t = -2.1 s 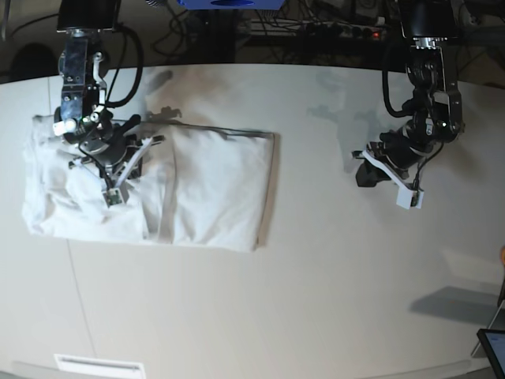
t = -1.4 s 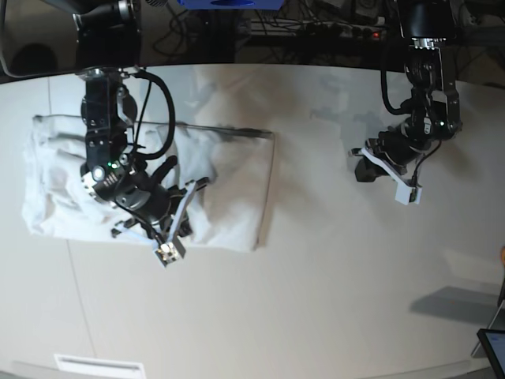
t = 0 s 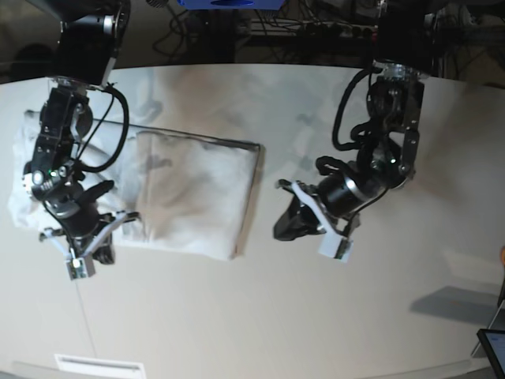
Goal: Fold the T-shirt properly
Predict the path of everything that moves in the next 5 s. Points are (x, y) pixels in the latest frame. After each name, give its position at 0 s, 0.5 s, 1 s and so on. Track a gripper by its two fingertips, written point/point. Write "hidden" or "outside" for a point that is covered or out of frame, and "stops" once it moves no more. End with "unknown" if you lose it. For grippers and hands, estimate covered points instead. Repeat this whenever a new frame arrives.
white T-shirt: (133, 186) (133, 186) (133, 186) (133, 186) (133, 186) (133, 186) (133, 186) (134, 186) (150, 182) (179, 175) (184, 173)
robot's left gripper: (271, 227)/(270, 226) (193, 206)/(180, 198) (239, 180)/(225, 171) (273, 177)/(258, 170) (305, 223)/(274, 212) (285, 197)/(255, 194) (244, 202)/(215, 197) (235, 194)/(229, 193) (247, 179)/(243, 178) (290, 166)/(286, 166) (300, 162)/(297, 162)
robot's right gripper: (115, 259)/(114, 259) (43, 218)/(42, 218) (20, 211)/(19, 211) (25, 200)/(18, 198) (27, 191)/(18, 187) (28, 192)/(19, 188) (28, 192)/(20, 188) (28, 192)/(20, 188) (28, 192)/(20, 189) (29, 192)/(20, 189) (53, 184)/(45, 182)

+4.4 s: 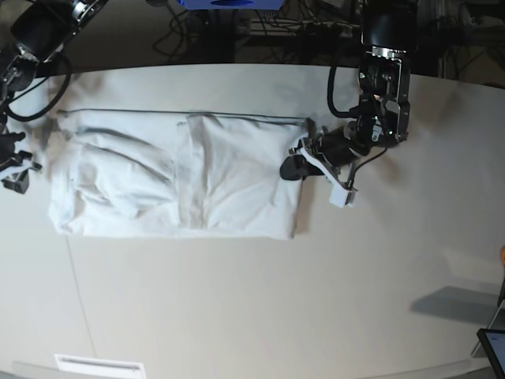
white T-shirt: (178, 175) (183, 174) (189, 172) stops
robot's left gripper: (285, 170)/(282, 169) (298, 159)/(295, 158) (307, 171)/(287, 167) (382, 173)/(361, 173) (396, 148)/(396, 148) (364, 155)/(364, 155) (330, 165)/(330, 165) stops
robot's right gripper: (28, 192)/(20, 189) (53, 181)/(44, 179) (55, 186)/(41, 183) (55, 185)/(41, 182) (59, 192)/(45, 187) (63, 185)/(48, 175) (67, 183)/(53, 173) (74, 176)/(57, 168) (89, 177)/(73, 170) (96, 177)/(80, 172) (106, 177)/(93, 171)

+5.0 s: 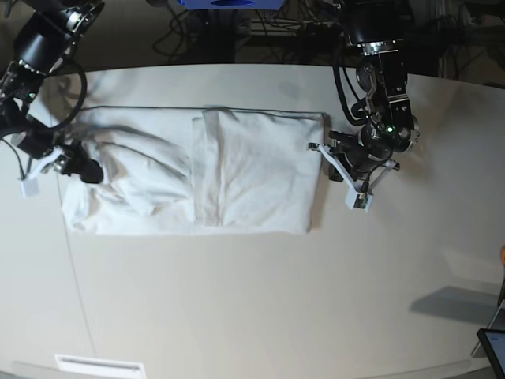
white T-shirt: (193, 171) (184, 174) (176, 177) (168, 182) (163, 191) (165, 192) (168, 194) (175, 192) (185, 193) (194, 195) (197, 196)
robot's left gripper: (329, 169)/(329, 169) (320, 169)/(320, 169) (296, 167)/(296, 167) (272, 173)/(272, 173) (246, 175)/(246, 175) (222, 175)/(222, 175) (230, 175)/(230, 175) (237, 176)/(237, 176) (273, 181)/(272, 181) (299, 176)/(299, 176) (271, 189)/(271, 189)
robot's right gripper: (106, 177)/(93, 171) (111, 170)/(104, 167) (96, 172)/(95, 171) (81, 199)/(80, 198) (116, 208)/(114, 207) (143, 215)/(141, 215) (163, 203)/(161, 203) (184, 196)/(181, 196) (180, 197)/(177, 197) (196, 201)/(193, 202) (189, 213)/(187, 213)

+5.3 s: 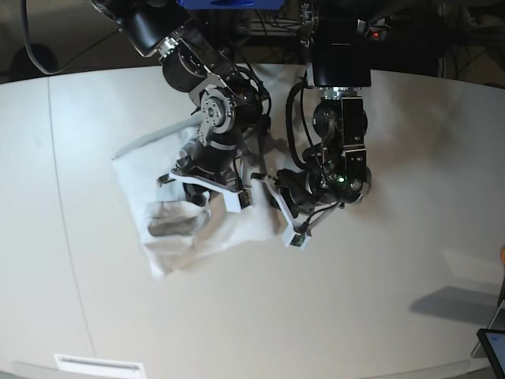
white T-shirt: (198, 196) (208, 194) (211, 197) (215, 197) (206, 193) stops
robot's left gripper: (272, 195)/(271, 195) (270, 197)/(270, 197) (281, 198)/(281, 198) (281, 198)/(281, 198) (281, 199)/(281, 199) (305, 204)/(305, 204) (355, 175)/(355, 174) (395, 154)/(395, 154) (378, 158)/(378, 158) stops
robot's right gripper: (199, 200)/(196, 201) (230, 191)/(228, 193) (243, 196)/(240, 197) (248, 193)/(245, 195) (282, 196)/(251, 211) (231, 250)/(189, 257) (150, 251)/(146, 250) (205, 232)/(164, 231) (236, 225)/(193, 230) (236, 221)/(194, 226) (221, 224)/(212, 225)

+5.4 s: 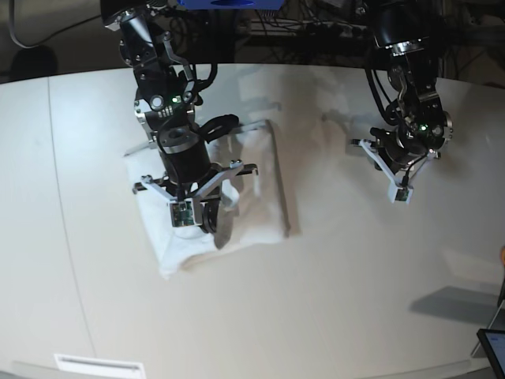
white T-shirt: (206, 193) (209, 191) (213, 189) (216, 187) (222, 186) (222, 186) (222, 186) (195, 186) (173, 180) (162, 176) (162, 176)
robot's left gripper: (374, 159)/(374, 159) (374, 159)/(373, 159) (373, 159)/(373, 159) (371, 163)/(371, 163) (370, 163)/(369, 163) (341, 170)/(341, 170) (307, 191)/(307, 191) (264, 233)/(263, 233) (219, 291)/(219, 291) (286, 221)/(286, 221) (271, 163)/(271, 163)
robot's right gripper: (220, 225)/(217, 225) (268, 202)/(265, 203) (286, 201)/(283, 202) (285, 198)/(283, 199) (311, 194)/(295, 204) (227, 249)/(210, 252) (138, 201)/(136, 201) (96, 182)/(94, 181) (91, 150)/(88, 150) (56, 148)/(54, 148) (71, 143)/(69, 142)

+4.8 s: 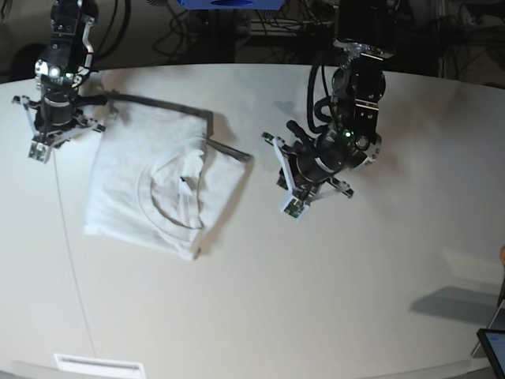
white T-shirt: (162, 176) (162, 176) (159, 180) (148, 196) (157, 203) (159, 205) (159, 205) (159, 205) (159, 205) (154, 208) (142, 215)
robot's left gripper: (280, 176)/(280, 176) (271, 142)/(271, 141) (244, 156)/(244, 156) (214, 206)/(214, 206) (258, 258)/(258, 258) (330, 187)/(330, 187) (334, 150)/(334, 150) stops
robot's right gripper: (63, 145)/(61, 144) (72, 140)/(70, 139) (71, 141)/(69, 140) (144, 136)/(141, 136) (172, 141)/(170, 141) (147, 207)/(140, 207) (147, 262)/(115, 266) (132, 258)/(104, 261) (129, 247)/(119, 248) (120, 268)/(118, 268) (85, 272)/(83, 272)

